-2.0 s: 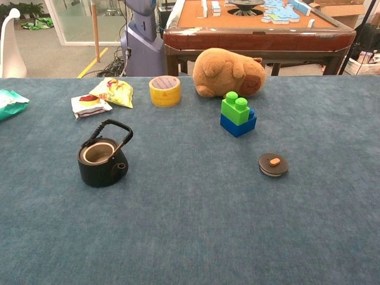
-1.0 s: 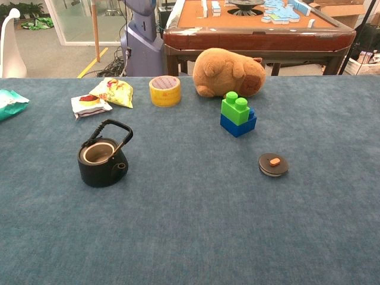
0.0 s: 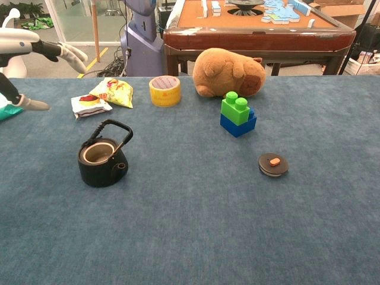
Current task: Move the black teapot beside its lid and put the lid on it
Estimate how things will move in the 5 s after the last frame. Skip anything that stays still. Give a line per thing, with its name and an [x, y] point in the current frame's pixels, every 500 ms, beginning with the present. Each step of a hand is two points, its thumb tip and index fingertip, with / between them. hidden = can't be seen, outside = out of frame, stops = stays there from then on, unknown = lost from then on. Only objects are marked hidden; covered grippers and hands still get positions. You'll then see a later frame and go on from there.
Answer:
black teapot: [104, 159] [104, 159] [104, 159] [104, 159] [104, 159] [104, 158] [111, 154] [145, 141] [164, 149] [183, 160] [202, 170]
left robot hand: [49, 107]/[85, 72] [86, 113]/[110, 93] [110, 122]/[129, 110] [116, 132]/[131, 123] [118, 135]/[126, 131] [121, 135]/[123, 134] [123, 124]/[123, 121] [132, 109]/[134, 106] [166, 113]/[167, 107] [200, 124]/[201, 119] [219, 137]/[220, 133]

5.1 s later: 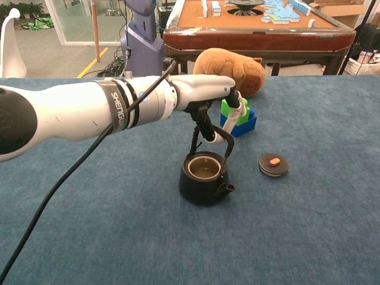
left robot hand: [223, 140]/[224, 135] [232, 144]/[232, 140] [229, 142]/[226, 139] [220, 146]/[239, 111] [164, 120]/[192, 66] [76, 86]/[98, 28] [0, 95]/[22, 37] outside outside outside outside
right robot hand: outside outside outside outside outside outside [369, 152]/[330, 108] [317, 169]/[283, 134] [291, 173]/[266, 146] [283, 176]/[261, 153] [281, 177]/[260, 156]

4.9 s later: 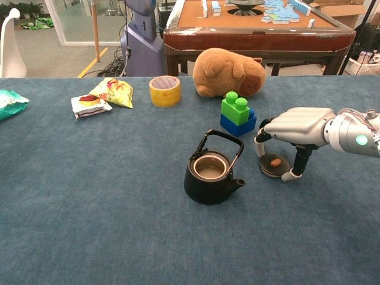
round dark lid with orange knob: [274, 166] [269, 162] [247, 134] [232, 125] [213, 147] [211, 159] [210, 164] stops
right robot hand: [282, 178]/[261, 157] [275, 175]/[256, 154] [256, 147]/[232, 125] [240, 139]/[215, 116] [223, 160]/[197, 139] [221, 171]/[197, 151] [219, 164]/[186, 139] [223, 158]/[188, 135] [233, 170]/[200, 151] [237, 171]/[202, 151] [257, 149]/[223, 126]

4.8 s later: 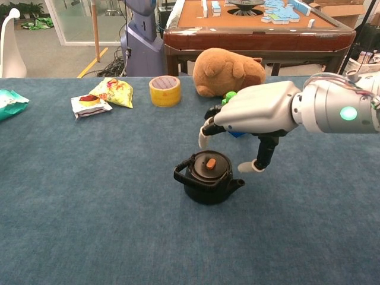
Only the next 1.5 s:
right robot hand: [239, 168]/[202, 148] [286, 121]/[254, 93] outside outside

